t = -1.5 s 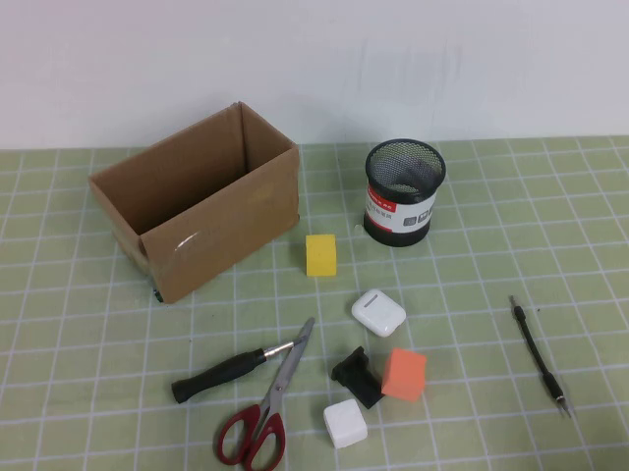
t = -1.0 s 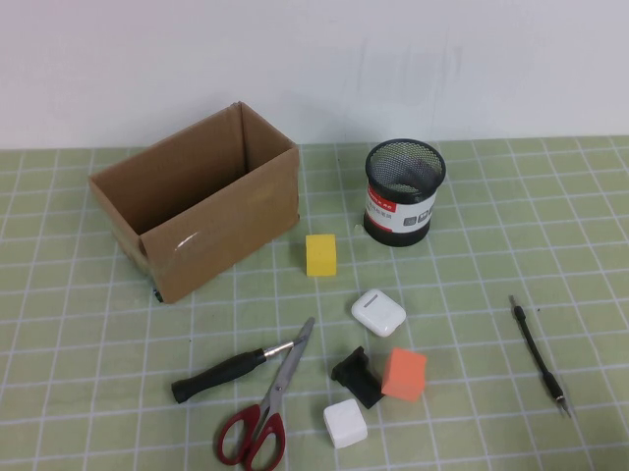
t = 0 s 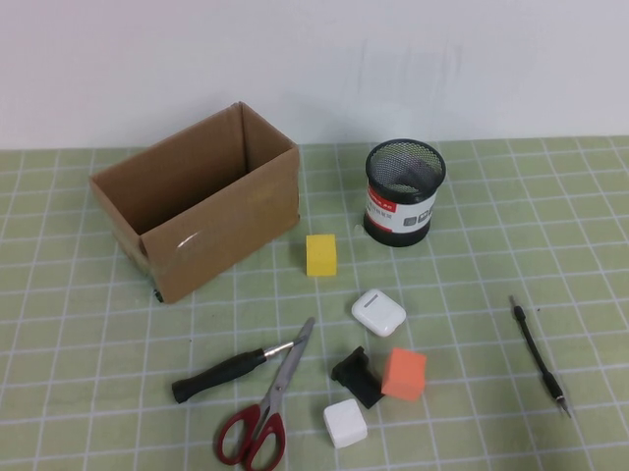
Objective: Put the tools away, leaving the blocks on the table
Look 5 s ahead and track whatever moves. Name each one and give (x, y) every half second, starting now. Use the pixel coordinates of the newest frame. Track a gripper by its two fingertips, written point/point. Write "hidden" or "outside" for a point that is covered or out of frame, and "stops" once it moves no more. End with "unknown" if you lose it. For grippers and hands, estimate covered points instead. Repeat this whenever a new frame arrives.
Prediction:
thin black flexible screwdriver shaft: (539, 355) (539, 355) (539, 355) (539, 355) (539, 355) (539, 355) (538, 351) (536, 343) (517, 238) (459, 119) (420, 113)
robot's right gripper: outside outside outside outside (613, 268)/(621, 267) (544, 282)/(564, 277) (524, 286)/(543, 281) (534, 287)/(534, 287) (539, 103)/(539, 103) outside outside

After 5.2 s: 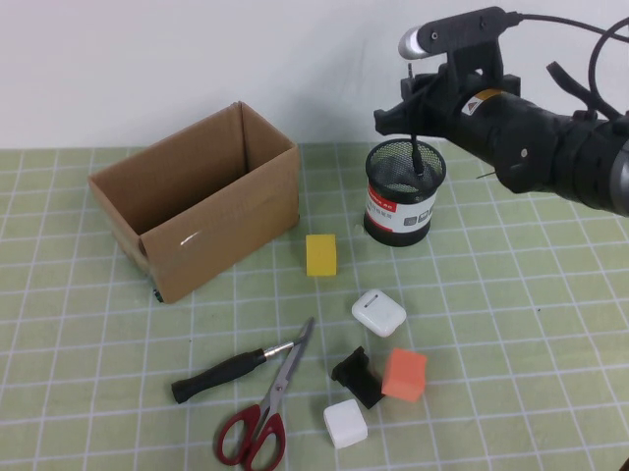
thin black flexible screwdriver shaft: (415, 132) (399, 160) (387, 183) stops
robot's right gripper: (439, 7)/(453, 4) (444, 6)/outside outside outside outside outside outside outside stops

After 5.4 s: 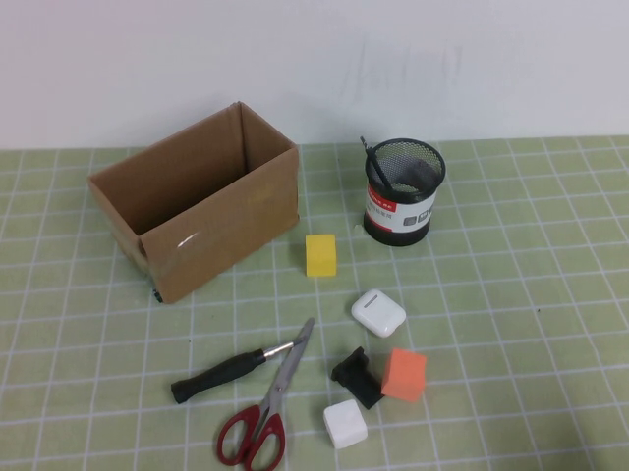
black-handled screwdriver: (235, 368) (235, 368) (235, 368) (235, 368) (235, 368) (235, 368) (302, 268) (368, 168) (422, 90) hidden (418, 176)
robot's left gripper: outside outside (63, 299)/(63, 299) (222, 355)/(222, 355) (234, 342)/(251, 369) (239, 360)/(254, 383) (248, 333)/(256, 347) (371, 109)/(387, 120) (424, 78)/(441, 86) (425, 99)/(444, 106) (440, 110)/(446, 117)

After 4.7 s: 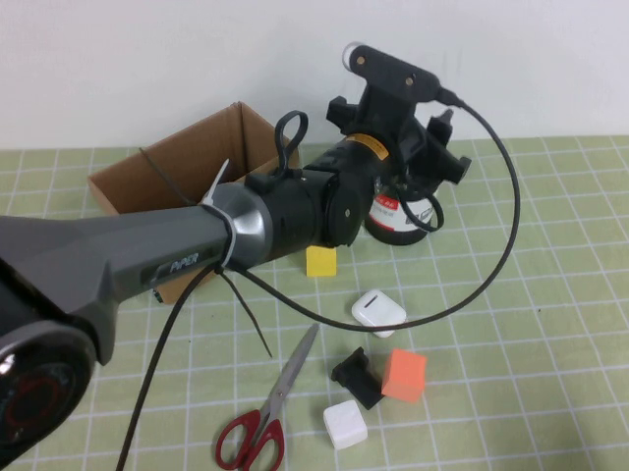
robot's left gripper: (423, 101)/(451, 115) (429, 108)/(430, 109) (148, 108)/(148, 108) (209, 266)/(209, 266) (260, 364)/(277, 370) (278, 380)/(296, 385) (277, 378)/(295, 384) (270, 387)/(289, 394) (276, 399)/(296, 405) (283, 402)/(291, 405) (280, 395)/(288, 399)

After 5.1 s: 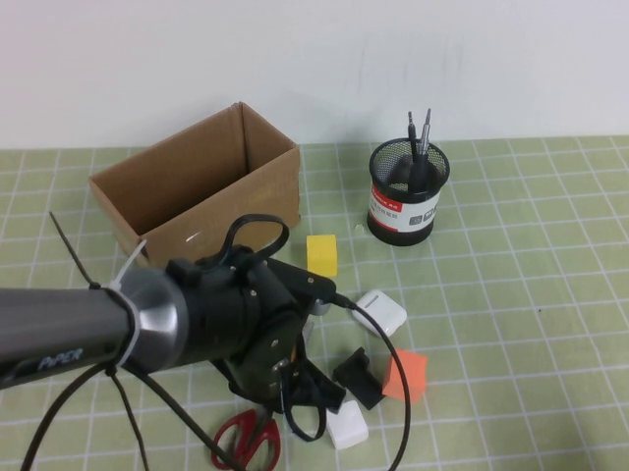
red-handled scissors: (266, 405) (272, 340) (203, 183) (175, 142) hidden hidden hidden hidden hidden hidden hidden
robot's left gripper: (277, 391)/(285, 395) (283, 329)/(291, 334) (225, 113)/(234, 118) (176, 114)/(184, 119) (168, 113)/(180, 120) (146, 113)/(160, 120) (124, 190)/(125, 191) (82, 192)/(83, 193) (33, 183)/(34, 184) outside outside

